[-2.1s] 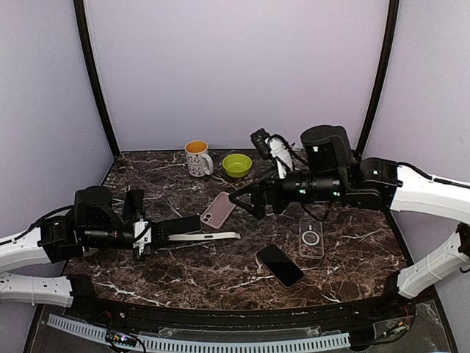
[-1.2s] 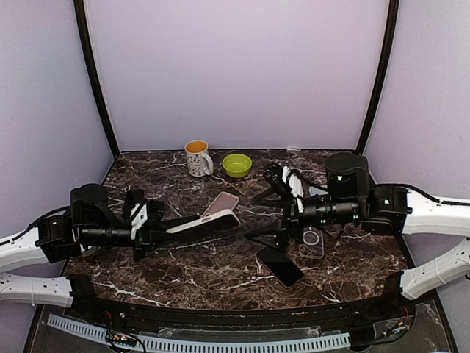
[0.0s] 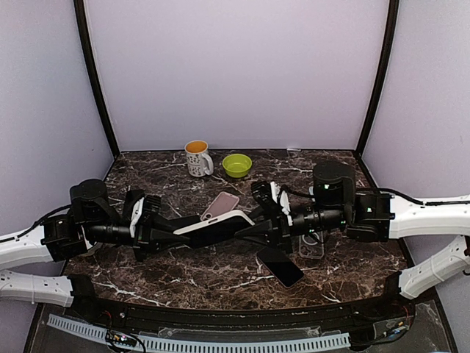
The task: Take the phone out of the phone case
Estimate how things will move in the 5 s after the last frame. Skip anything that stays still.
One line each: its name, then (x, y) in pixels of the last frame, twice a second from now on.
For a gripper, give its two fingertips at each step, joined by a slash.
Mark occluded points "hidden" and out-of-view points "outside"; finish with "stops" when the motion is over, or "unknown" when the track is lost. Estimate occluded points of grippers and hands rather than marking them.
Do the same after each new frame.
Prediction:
purple phone with black screen: (215, 228) (218, 235) (226, 240) (222, 246) (219, 250) (219, 252) (219, 253) (219, 255) (218, 261) (219, 270) (219, 277)
white phone case: (215, 227) (218, 233) (226, 239) (222, 245) (219, 249) (219, 252) (219, 252) (219, 254) (218, 260) (219, 269) (219, 275)
robot's left gripper: (188, 231)/(188, 237) (185, 220)/(184, 252) (181, 241)/(174, 270) (187, 248)/(179, 271) (186, 251)/(180, 269) (188, 255)/(182, 268) (187, 258)/(183, 267) (187, 263)/(183, 271) (186, 266)/(182, 274) (187, 275)/(183, 282) (187, 282)/(182, 288)
robot's right gripper: (236, 237)/(235, 227) (237, 239)/(237, 235) (248, 246)/(248, 241) (244, 248)/(243, 243) (243, 250)/(241, 245) (242, 250)/(241, 246) (243, 252)/(241, 247) (243, 254)/(241, 250) (241, 257)/(240, 253) (240, 265)/(238, 260) (238, 270)/(236, 266)

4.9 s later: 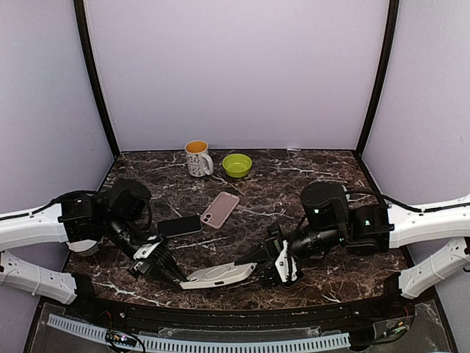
purple phone with black screen: (219, 277) (221, 279) (218, 264) (218, 246) (215, 210) (202, 172) (187, 184) (172, 195) (167, 203) (167, 211) (179, 219)
white phone case: (219, 275) (221, 278) (218, 263) (218, 244) (215, 208) (201, 170) (186, 183) (172, 193) (167, 202) (167, 210) (179, 218)
robot's left gripper: (187, 282)/(182, 288) (191, 281)/(188, 287) (194, 243)/(187, 265) (176, 209)/(174, 241) (167, 217)/(165, 247) (160, 198)/(156, 227) (155, 196)/(150, 221) (146, 211)/(142, 229) (143, 226)/(139, 237) (138, 240)/(132, 250) (146, 251)/(139, 262)
robot's right gripper: (238, 270)/(236, 266) (240, 276)/(238, 272) (238, 264)/(237, 260) (242, 252)/(242, 248) (238, 223)/(239, 218) (223, 187)/(224, 182) (214, 197)/(214, 193) (201, 205)/(201, 201) (199, 215)/(198, 211) (194, 222)/(192, 218) (197, 236)/(194, 232)

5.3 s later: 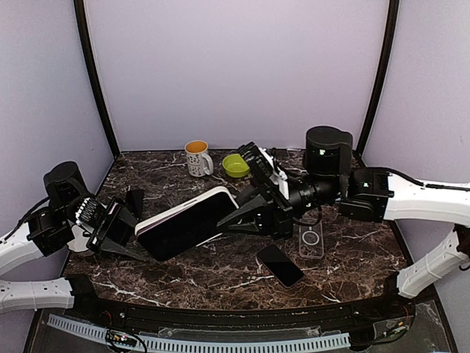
purple phone with black screen: (187, 225) (225, 222) (223, 223) (219, 225) (218, 226) (216, 225) (212, 221) (208, 219) (208, 217) (211, 224) (212, 240)
white phone case: (187, 224) (224, 220) (223, 221) (219, 222) (218, 223) (216, 222) (213, 218) (210, 216) (210, 215) (212, 222) (214, 237)
robot's left gripper: (158, 241)/(148, 260) (159, 231)/(154, 250) (174, 229)/(169, 247) (175, 229)/(170, 247) (173, 226)/(169, 244) (174, 227)/(170, 245) (174, 220)/(171, 237) (183, 213)/(181, 229) (183, 214)/(183, 221) (187, 219)/(187, 225) (191, 236)/(191, 242)
robot's right gripper: (217, 225)/(216, 221) (253, 225)/(252, 220) (247, 226)/(247, 221) (244, 228)/(243, 224) (244, 230)/(243, 226) (242, 231)/(241, 226) (239, 227)/(238, 223) (233, 226)/(232, 222) (232, 224)/(232, 219) (234, 228)/(233, 200) (242, 230)/(244, 203)

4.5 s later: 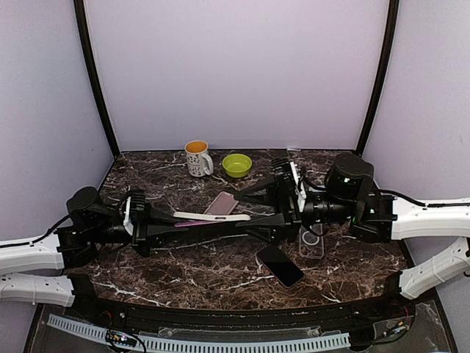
purple phone with black screen: (211, 225) (212, 242) (211, 253) (211, 253) (211, 254) (210, 254) (209, 255) (208, 255) (207, 255) stops
white phone case: (212, 222) (214, 238) (213, 249) (214, 249) (213, 249) (212, 250) (211, 251) stops
robot's left gripper: (188, 222)/(188, 228) (192, 238)/(192, 243) (197, 248)/(196, 253) (198, 248)/(197, 253) (197, 248)/(196, 253) (197, 248)/(196, 253) (196, 249)/(195, 254) (195, 248)/(194, 253) (194, 249)/(193, 254) stops
robot's right gripper: (236, 227)/(235, 197) (242, 229)/(245, 204) (225, 237)/(236, 214) (193, 242)/(203, 222) (194, 248)/(201, 233) (196, 248)/(202, 236) (197, 251)/(202, 241) (199, 250)/(202, 243) (197, 250)/(202, 240) (195, 251)/(199, 243) (195, 252)/(197, 248)

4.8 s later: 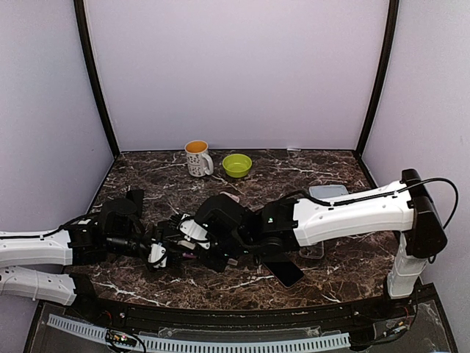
purple phone with black screen: (205, 257) (204, 258) (203, 258) (202, 257) (200, 242) (198, 232) (197, 232) (198, 237) (202, 233) (205, 227) (206, 222)
white phone case: (208, 252) (209, 253) (214, 255) (230, 260) (245, 247) (257, 223) (263, 184) (275, 190) (286, 190) (293, 197) (288, 205)
robot's left gripper: (192, 252)/(191, 257) (191, 252)/(190, 257) (191, 252)/(190, 257) (190, 251)/(189, 256) (190, 247)/(189, 252) (183, 228)/(183, 233) (184, 230)/(184, 236) (185, 234)/(186, 239) (190, 228)/(191, 233) (195, 215)/(197, 218) (205, 215)/(207, 216)
robot's right gripper: (196, 252)/(198, 248) (195, 251)/(197, 248) (201, 249)/(203, 245) (218, 255)/(220, 251) (230, 251)/(232, 248) (258, 210)/(261, 208) (268, 170)/(271, 170) (282, 178)/(284, 179) (296, 178)/(298, 179) (299, 177)/(302, 179) (282, 180)/(295, 188)

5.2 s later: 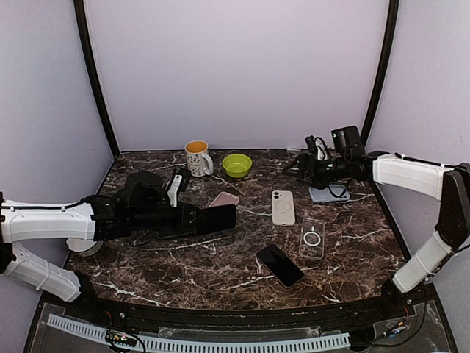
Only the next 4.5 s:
purple phone with black screen: (206, 221) (210, 234) (226, 237) (232, 244) stops
robot's left gripper: (202, 213)/(205, 214) (203, 230)/(206, 229) (215, 235)/(217, 233) (216, 246)/(221, 243) (199, 243)/(219, 233) (157, 192)/(185, 191) (113, 192)/(141, 197) (105, 196)/(132, 198) (107, 191)/(132, 193) (107, 188)/(132, 190)
robot's right gripper: (284, 172)/(298, 180) (289, 177)/(306, 185) (295, 178)/(312, 186) (299, 183)/(318, 189) (308, 177)/(329, 182) (334, 162)/(359, 162) (346, 184)/(374, 181) (356, 194)/(383, 194) (353, 190)/(379, 190) (358, 182)/(383, 185)

